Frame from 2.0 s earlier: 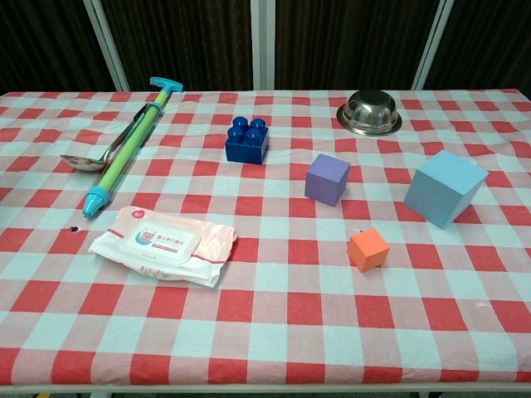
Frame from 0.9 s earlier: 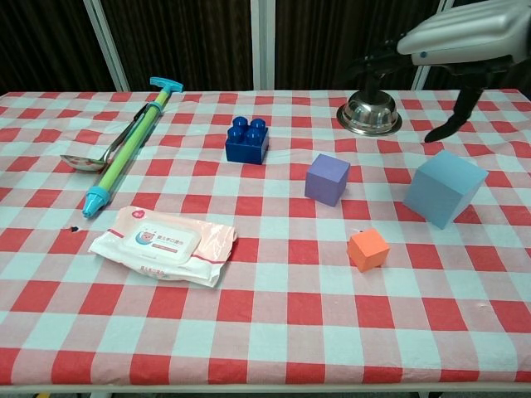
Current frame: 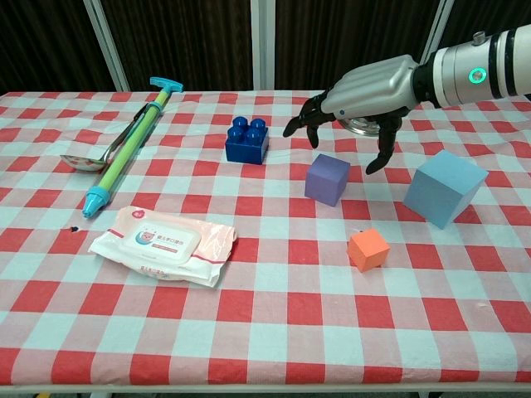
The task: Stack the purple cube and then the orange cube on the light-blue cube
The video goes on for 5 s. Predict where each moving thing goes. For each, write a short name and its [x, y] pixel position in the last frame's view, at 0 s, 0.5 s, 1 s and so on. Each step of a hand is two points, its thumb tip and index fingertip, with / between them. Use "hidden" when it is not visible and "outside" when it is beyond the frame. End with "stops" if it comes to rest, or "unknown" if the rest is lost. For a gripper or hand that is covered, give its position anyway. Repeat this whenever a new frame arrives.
purple cube: [327, 180] [327, 180] [323, 178] [324, 158] [362, 104] [440, 79] [483, 117] [486, 138] [476, 144] [470, 151] [466, 156]
five-fingered robot hand: [368, 172]/[315, 147] [350, 182]/[300, 158] [339, 183]/[305, 163] [337, 165]/[309, 145] [375, 114]/[347, 88] [455, 92]/[423, 60] [499, 129]/[464, 98] [500, 150]/[468, 121] [490, 155]/[458, 127] [484, 161]/[452, 133] [480, 166]/[448, 138]

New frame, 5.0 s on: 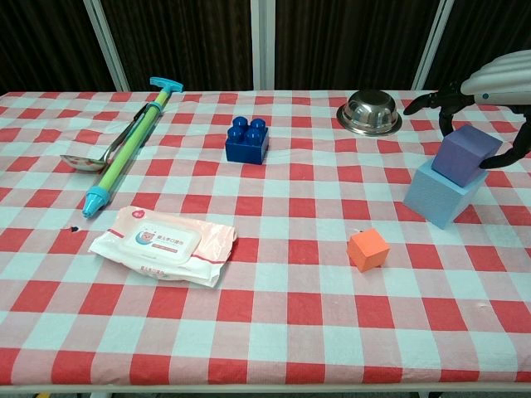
orange cube: [368, 250] [368, 250] [368, 250] [368, 250] [368, 250] [368, 250] [368, 250] [369, 250] [369, 241] [381, 191] [421, 103]
five-fingered robot hand: [480, 166]/[448, 138] [488, 170]/[441, 136] [467, 133]/[414, 82] [422, 162]/[360, 116] [390, 239]/[347, 199] [394, 249]/[359, 210] [389, 263]/[357, 227] [383, 264]/[363, 234] [378, 252]/[365, 225] [391, 201]/[378, 173] [433, 112]/[420, 83]

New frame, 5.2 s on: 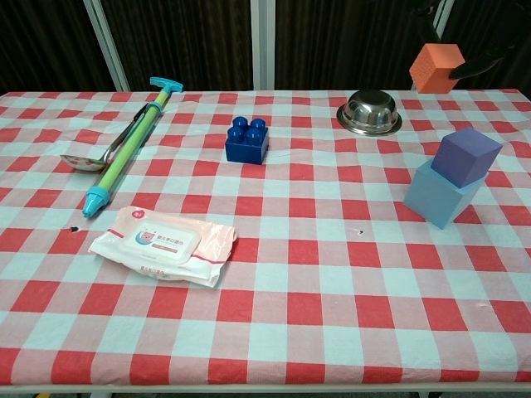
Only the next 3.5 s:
orange cube: [437, 68] [509, 82] [522, 106] [509, 109] [497, 116] [487, 121] [484, 124] [482, 127]
five-fingered robot hand: [450, 76]/[436, 46] [529, 89]/[509, 60] [529, 113]/[516, 86] [526, 116]/[503, 91] [514, 122]/[490, 100] [504, 126]/[480, 105] [502, 130]/[478, 109] [503, 133]/[465, 111]

